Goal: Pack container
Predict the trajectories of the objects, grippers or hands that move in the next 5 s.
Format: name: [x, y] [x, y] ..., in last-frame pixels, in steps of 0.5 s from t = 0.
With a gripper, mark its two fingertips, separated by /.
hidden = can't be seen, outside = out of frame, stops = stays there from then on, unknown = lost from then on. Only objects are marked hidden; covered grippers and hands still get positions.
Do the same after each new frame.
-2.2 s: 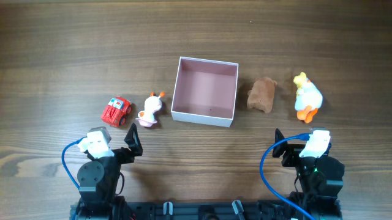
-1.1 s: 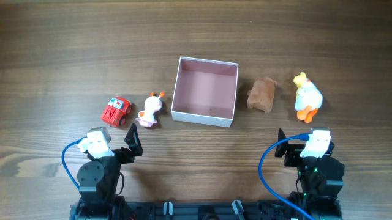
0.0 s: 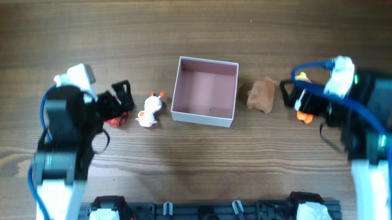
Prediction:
brown plush animal: [262, 95] [262, 95] [262, 95] [227, 81] [201, 77] [193, 83] stops
white plush duck with orange feet: [307, 97] [307, 97] [307, 97] [307, 97] [307, 97] [307, 97] [307, 97] [306, 96] [292, 88] [258, 77] [217, 87]
robot's left gripper: [96, 94]/[128, 84] [109, 96]/[137, 85] stops
robot's right gripper: [282, 83]/[312, 90] [257, 82]/[282, 91] [254, 94]/[272, 98] [249, 59]/[257, 60] [193, 77]/[200, 78] [184, 78]/[203, 78] [278, 47]/[307, 60] [305, 84]/[328, 103] [308, 88]/[310, 89] [256, 72]/[258, 72] [221, 82]/[223, 82]

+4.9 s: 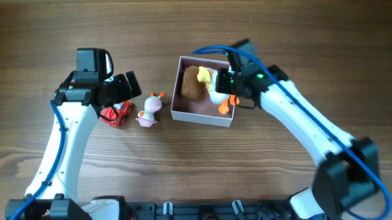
red toy truck: [116, 111] [116, 111] [116, 111] [116, 111] [116, 111] [116, 111] [116, 111] [116, 112] [127, 108] [154, 96] [181, 85]
robot's left gripper: [109, 97]/[137, 86] [109, 97]/[137, 86] [109, 97]/[137, 86] [109, 97]/[137, 86] [116, 99]/[143, 87] [111, 103]/[139, 92] [106, 104]/[131, 109] [98, 111]/[123, 114] [106, 117]/[126, 119] [110, 117]/[124, 119] [146, 77]/[161, 87]
robot's right gripper: [221, 82]/[224, 82] [210, 75]/[227, 76] [211, 69]/[231, 69] [233, 68]/[255, 72] [305, 73]/[330, 96] stops

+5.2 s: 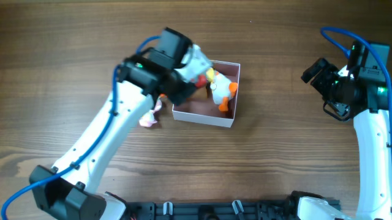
red toy truck: [192, 80] [198, 101] [194, 112] stops
pink and white toy with orange antennae: [150, 110] [150, 110] [150, 110] [150, 110] [150, 110] [152, 110] [152, 85] [194, 92] [215, 104] [220, 107] [222, 109]
robot's left gripper: [178, 76]/[189, 91] [190, 94]/[195, 109] [184, 90]/[196, 116] [145, 96]/[174, 111] [135, 121]/[158, 122] [145, 120]/[150, 120] [143, 107]/[143, 107] [200, 95]/[200, 95] [203, 108]/[204, 108] [209, 107]/[210, 109] [204, 100]/[222, 121]

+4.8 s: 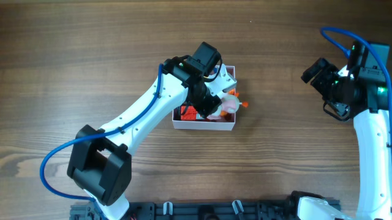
robot's left gripper: [212, 106]/[216, 111] [197, 92]/[218, 114] [217, 105]/[217, 106] [213, 108]/[223, 116] [109, 76]/[144, 74] [89, 76]/[124, 68] stops
robot's right gripper: [306, 73]/[330, 96] [306, 73]/[330, 96] [306, 73]/[330, 96] [306, 72]/[330, 95] [306, 72]/[330, 95] [306, 72]/[330, 95] [306, 71]/[330, 94] [304, 95]/[340, 105] [289, 124]/[320, 132] [282, 128]/[311, 135] [282, 128]/[311, 135]

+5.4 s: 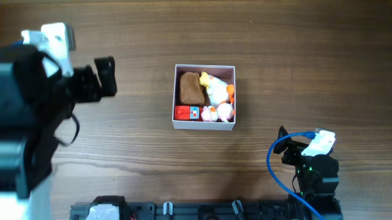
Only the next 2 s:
robot's left gripper: [69, 62]/[113, 60] [91, 91]/[130, 96] [111, 126]/[144, 133] [120, 131]/[151, 139] [122, 131]/[152, 138]

